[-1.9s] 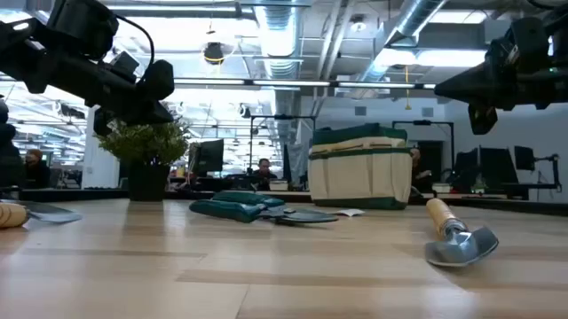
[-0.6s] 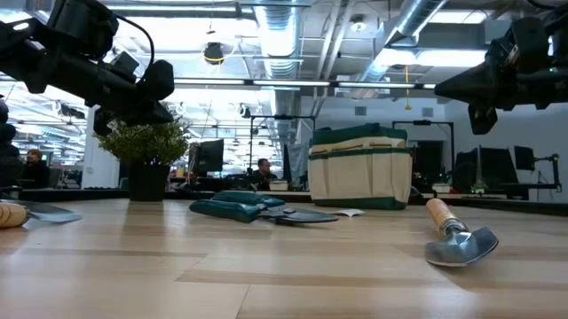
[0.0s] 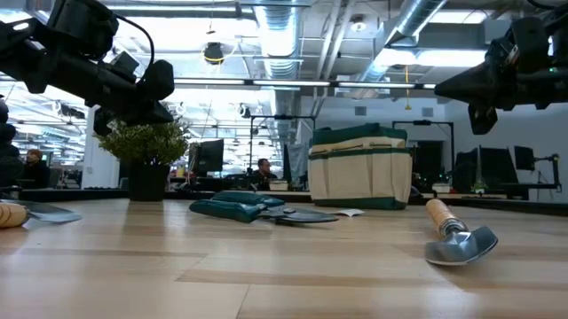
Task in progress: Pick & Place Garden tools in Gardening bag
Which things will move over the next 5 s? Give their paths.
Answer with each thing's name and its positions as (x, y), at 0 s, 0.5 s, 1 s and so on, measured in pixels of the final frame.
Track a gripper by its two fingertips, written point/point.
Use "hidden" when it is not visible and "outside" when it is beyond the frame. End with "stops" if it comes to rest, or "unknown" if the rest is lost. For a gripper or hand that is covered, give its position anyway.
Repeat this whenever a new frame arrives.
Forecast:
left gripper: (174, 120)/(170, 121) (174, 120)/(170, 121) (175, 118)/(171, 119) (180, 102)/(177, 103) (200, 58)/(196, 60) (220, 2)/(215, 6) (232, 16)/(227, 37) outside outside outside outside
right gripper: (434, 89)/(435, 92) (434, 89)/(435, 92) (434, 88)/(435, 91) (434, 77)/(435, 80) (435, 46)/(436, 52) (421, 25)/(425, 42) (399, 29)/(405, 45) (397, 39)/(404, 55) (393, 49)/(401, 65) stops

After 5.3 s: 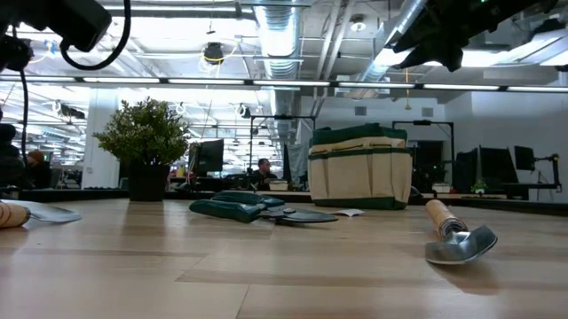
red and black gardening glove: hidden hidden hidden hidden hidden hidden (23, 123) (78, 67) (151, 45) (216, 49) (275, 55)
left gripper: outside outside outside outside outside outside (18, 123)/(14, 124) (80, 66)/(69, 68) (155, 43)/(146, 45) (220, 43)/(212, 46) (279, 46)/(272, 49)

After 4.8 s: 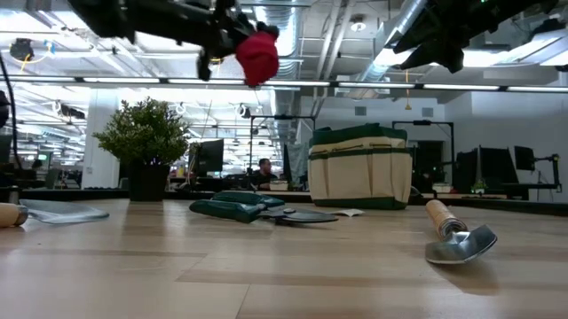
red and black gardening glove: (256, 51) (304, 60) (332, 90) (340, 111) (344, 118) (344, 122) hidden hidden hidden hidden hidden
left gripper: (259, 43)/(252, 46) (308, 50)/(302, 53) (340, 80)/(334, 82) (348, 104)/(342, 106) (350, 116)/(343, 117) (352, 117)/(340, 118) (350, 98)/(337, 100) (326, 43)/(316, 49) (289, 14)/(283, 27) (257, 20)/(253, 39) (241, 50)/(238, 71)

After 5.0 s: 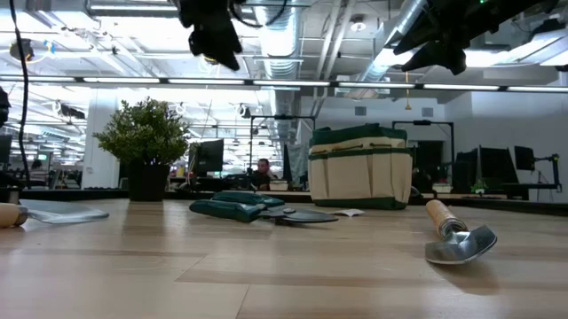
wooden-handled trowel: (37, 213) (37, 213) (37, 213) (37, 213) (37, 213) (37, 213) (37, 213) (37, 213) (38, 213) (40, 213) (54, 175)
left gripper: (241, 50)/(238, 71) (253, 110)/(250, 114) (247, 124)/(243, 126) (202, 125)/(198, 126) (157, 126)/(153, 126) (139, 94)/(112, 103) (83, 111)/(44, 111) (22, 150)/(0, 147) (0, 195)/(0, 191) (0, 205)/(0, 203) (28, 180)/(23, 177)
right gripper: (393, 53)/(401, 70) (393, 53)/(401, 70) (394, 54)/(402, 71) (396, 57)/(403, 74) (398, 60)/(404, 76) stops

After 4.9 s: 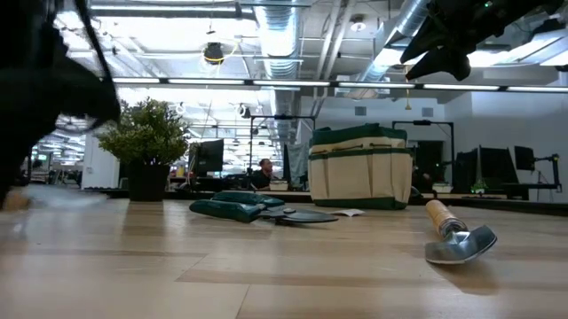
wooden-handled trowel: (39, 198) (98, 103) hidden hidden hidden hidden hidden hidden (241, 4) hidden hidden
left gripper: (0, 204)/(0, 201) (109, 91)/(89, 87) (96, 14)/(78, 12) outside outside outside outside outside (245, 9)/(238, 7) outside outside

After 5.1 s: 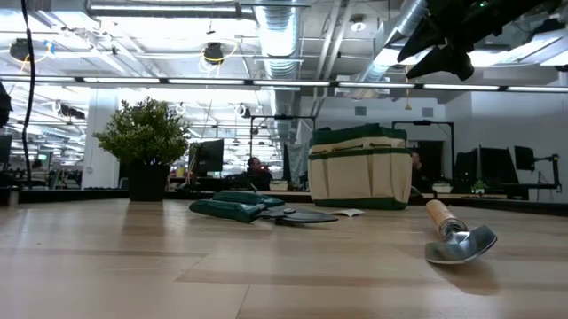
wooden-handled trowel: hidden hidden hidden hidden hidden (318, 12) (343, 70) (354, 95) (356, 93) (352, 94) (350, 102)

